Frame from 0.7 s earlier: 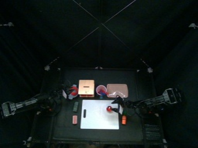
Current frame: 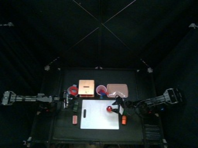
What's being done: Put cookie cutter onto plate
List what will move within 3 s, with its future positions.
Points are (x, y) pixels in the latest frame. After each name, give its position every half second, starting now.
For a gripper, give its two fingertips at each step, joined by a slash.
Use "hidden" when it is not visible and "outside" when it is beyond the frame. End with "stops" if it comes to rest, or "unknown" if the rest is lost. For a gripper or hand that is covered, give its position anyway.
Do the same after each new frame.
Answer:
red toy apple: (109, 109) (109, 109) (109, 107) (110, 102) (113, 95) (116, 90) (116, 91)
robot's left gripper: (76, 97)/(76, 103) (81, 100)/(80, 106) (85, 101)/(85, 107) stops
robot's right gripper: (112, 110)/(113, 104) (109, 111)/(110, 105) (109, 109)/(110, 107) (110, 104)/(110, 101) (113, 92)/(114, 90) (114, 91)/(116, 89) (113, 91)/(117, 87)

